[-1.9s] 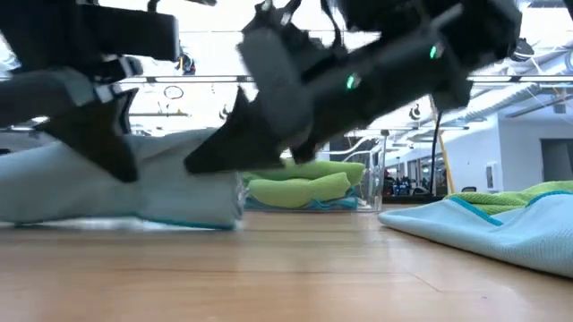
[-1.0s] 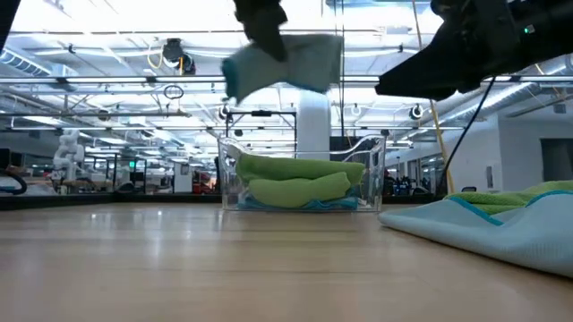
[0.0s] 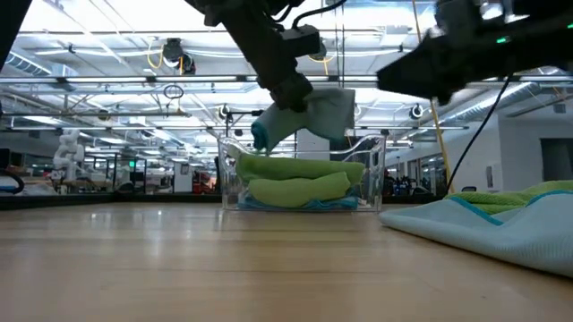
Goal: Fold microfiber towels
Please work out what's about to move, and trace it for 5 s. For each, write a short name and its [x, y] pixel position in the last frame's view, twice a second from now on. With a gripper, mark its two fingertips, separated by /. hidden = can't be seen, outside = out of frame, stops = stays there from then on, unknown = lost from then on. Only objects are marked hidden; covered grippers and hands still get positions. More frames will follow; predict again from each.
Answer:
folded light blue towel: [304, 117] [301, 122] [298, 125] [297, 136] [298, 140] [312, 155] [312, 154] [312, 154] [311, 154] [308, 155] [304, 155]
robot's left gripper: [301, 108]/[302, 109] [300, 111]/[301, 112] [299, 118]/[299, 120] [305, 133]/[306, 135] [306, 140]/[307, 145] [307, 143]/[308, 154] [283, 125]/[284, 130] [270, 147]/[266, 156] [261, 150]/[261, 151] [254, 145]/[252, 148] [247, 90]/[248, 96]
robot's right gripper: [376, 80]/[379, 88] [322, 122]/[322, 122] [335, 129]/[335, 129] [339, 131]/[339, 131] [341, 123]/[341, 123] [353, 96]/[353, 96] [347, 106]/[347, 106] [344, 99]/[344, 99] [344, 98]/[344, 98] [341, 91]/[341, 91] [330, 113]/[330, 113]

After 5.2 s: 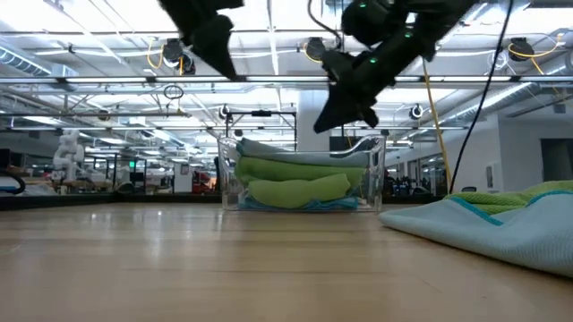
folded light blue towel: [303, 156] [303, 156] [298, 158] [298, 158] [298, 158] [289, 164] stops
clear plastic bin: [303, 175] [303, 175] [296, 175] [296, 175] [295, 175] [290, 175] stops
folded green towel: [300, 172] [300, 172] [296, 174] [296, 174] [295, 174] [290, 178] stops
folded light green towel: [298, 191] [298, 191] [290, 192] [290, 192] [289, 192] [284, 192] stops
folded teal towel: [300, 203] [300, 203] [293, 204] [292, 204] [292, 204] [286, 205] stops
robot's left gripper: [230, 76]/[236, 80] [226, 93]/[232, 94] [226, 71]/[231, 70] [256, 60]/[261, 56] [256, 143]/[256, 143] [243, 168]/[243, 168] [247, 93]/[248, 92] [226, 56]/[226, 55] [225, 55]/[225, 53] [224, 52]/[224, 51] [231, 41]/[231, 39]
robot's right gripper: [316, 130]/[316, 130] [334, 157]/[334, 157] [333, 184]/[333, 184] [336, 127]/[336, 127] [375, 126]/[375, 126] [390, 132]/[390, 132] [402, 117]/[402, 117] [469, 111]/[469, 111] [545, 154]/[544, 155] [492, 152]/[486, 154] [513, 143]/[501, 157]

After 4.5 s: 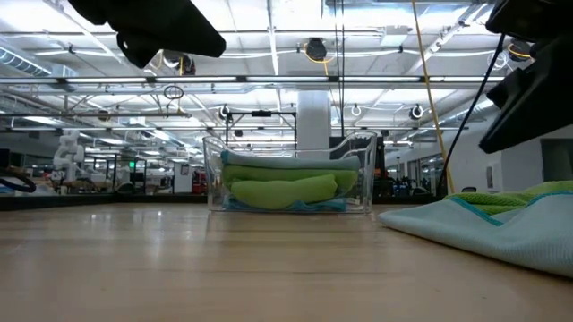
loose green towel: [524, 199] [521, 199] [520, 199] [521, 200] [520, 200] [509, 199] [497, 190] [495, 146] [493, 102] [481, 81] [452, 78]
robot's left gripper: [224, 52]/[224, 51] [231, 41]/[231, 39] [231, 43]/[230, 41] [231, 44]/[230, 42] [230, 44]/[230, 42] [231, 44]/[230, 42] [230, 43]/[230, 41] [215, 31]/[215, 28] [235, 15]/[235, 12] outside outside
robot's right gripper: [492, 152]/[486, 154] [513, 143]/[501, 157] outside outside [531, 177]/[534, 177] [542, 239]/[543, 241] [511, 214]/[511, 215] [481, 129]/[481, 129] outside outside outside

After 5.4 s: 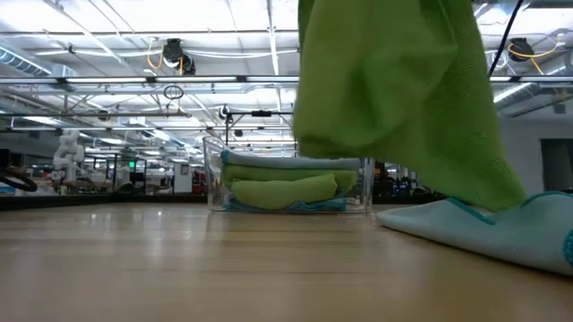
loose green towel: [398, 85] [419, 78] [432, 71] [422, 70] [420, 76] [389, 107] [358, 139] [372, 161] [381, 177] [377, 169] [252, 159]
robot's left gripper: outside [278, 81]/[286, 73] [297, 63]/[292, 31] [305, 120]/[303, 120] [336, 79]/[336, 72] [285, 110]/[285, 110] [242, 68]/[242, 68] [219, 109]/[218, 110] [222, 110]/[222, 110] [232, 101]/[232, 101] outside
robot's right gripper: outside outside outside outside outside outside outside/[404, 12] [473, 36]/[450, 59] outside/[516, 119] outside/[483, 48] [485, 129]/[446, 117]

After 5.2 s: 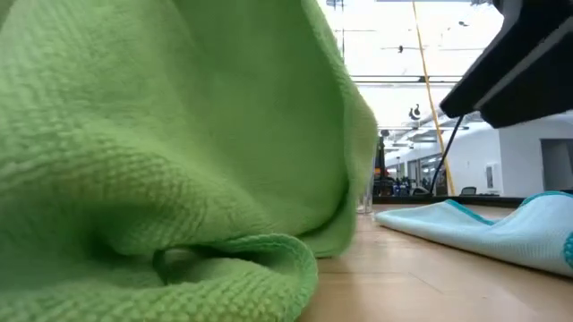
loose green towel: [170, 157] [192, 148] [172, 152] [168, 152] [168, 154] [166, 155] [165, 156] [164, 157] [167, 157] stops
robot's right gripper: [463, 128]/[439, 118] [330, 10]/[335, 37] [310, 108]/[328, 112] [351, 203]/[362, 196] [347, 215]/[350, 219] [301, 261]/[315, 265] [300, 270]/[315, 269] [355, 240]/[355, 240] [358, 247]/[361, 245] [321, 242]/[336, 245] [306, 257]/[320, 254]

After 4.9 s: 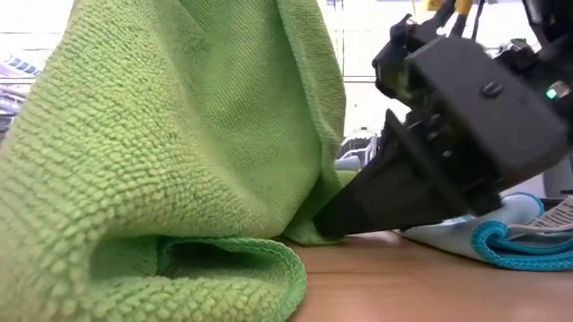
loose green towel: [167, 157] [174, 154] [210, 131] [252, 96] [221, 94] [226, 58] [206, 98] [189, 106] [183, 114] [227, 131] [278, 152]
robot's right gripper: [316, 254]/[331, 252] [312, 256]/[312, 255] [341, 114]/[341, 114] outside outside outside outside outside outside outside [411, 109]/[411, 109]

